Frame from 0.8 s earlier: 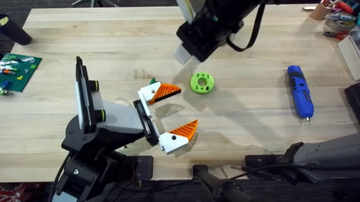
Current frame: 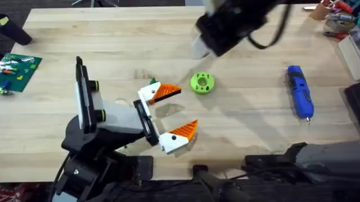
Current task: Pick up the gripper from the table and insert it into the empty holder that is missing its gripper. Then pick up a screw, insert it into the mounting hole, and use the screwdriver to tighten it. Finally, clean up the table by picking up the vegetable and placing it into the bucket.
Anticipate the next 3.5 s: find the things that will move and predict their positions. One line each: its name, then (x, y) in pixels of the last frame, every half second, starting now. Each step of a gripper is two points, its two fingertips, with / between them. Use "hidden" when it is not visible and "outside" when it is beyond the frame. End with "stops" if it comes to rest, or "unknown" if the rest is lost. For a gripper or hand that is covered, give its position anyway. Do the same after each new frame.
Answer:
right gripper: (199, 59)/(192, 50) (198, 84)/(192, 75) (194, 95)/(189, 86) (191, 95)/(186, 88) (193, 96)/(188, 88) (194, 97)/(190, 89) (196, 97)/(192, 89) (199, 95)/(194, 87)

